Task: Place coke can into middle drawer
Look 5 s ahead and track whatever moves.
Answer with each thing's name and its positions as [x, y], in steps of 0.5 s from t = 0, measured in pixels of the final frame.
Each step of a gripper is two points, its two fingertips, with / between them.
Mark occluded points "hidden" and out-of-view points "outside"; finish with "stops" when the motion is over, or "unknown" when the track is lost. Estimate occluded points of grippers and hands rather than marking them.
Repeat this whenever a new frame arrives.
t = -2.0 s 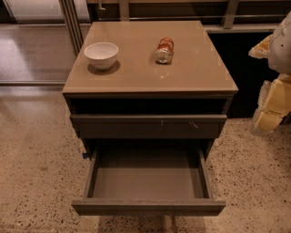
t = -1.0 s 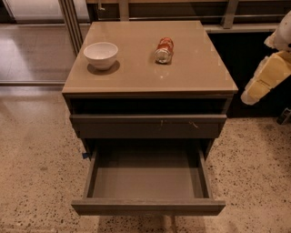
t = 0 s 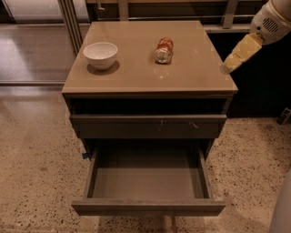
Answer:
robot gripper: [225, 69]/[250, 42] [207, 61]/[231, 39] [188, 53]/[213, 36] [175, 47]/[199, 34] [170, 43]/[194, 34] [165, 39]/[190, 34] [159, 40]/[183, 36] [153, 46]/[177, 43] [147, 51]/[170, 46] [142, 52]/[168, 46] [141, 54]/[165, 47]

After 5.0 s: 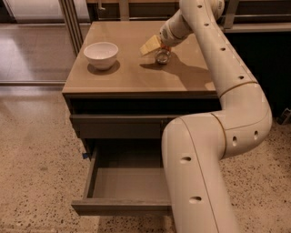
red coke can: [163, 51] [158, 52] [157, 52] [166, 50] [174, 48] [179, 46] [179, 44] [179, 46] [188, 36] [193, 43] [186, 79]
robot gripper: [141, 54]/[165, 47] [147, 53]/[158, 48] [149, 53]/[156, 48] [159, 51]/[166, 46] [169, 49]/[176, 43] [177, 47]/[183, 41] [177, 46]/[183, 39] [177, 48]/[183, 41] [186, 40]/[191, 31] [191, 47]/[196, 38] [184, 81]/[189, 74]

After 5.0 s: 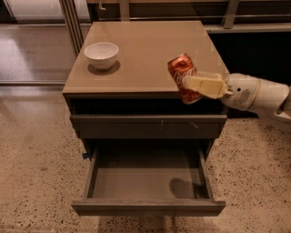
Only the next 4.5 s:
red coke can: [186, 79] [163, 117] [155, 132] [153, 137] [151, 150] [151, 159] [152, 166] [154, 170] stops
robot gripper: [184, 81]/[189, 74] [161, 118]/[165, 113] [153, 132]/[157, 127] [151, 138]/[155, 132] [149, 151]/[154, 146] [148, 159]/[153, 155] [149, 165]/[154, 162] [149, 169]/[154, 166] stops

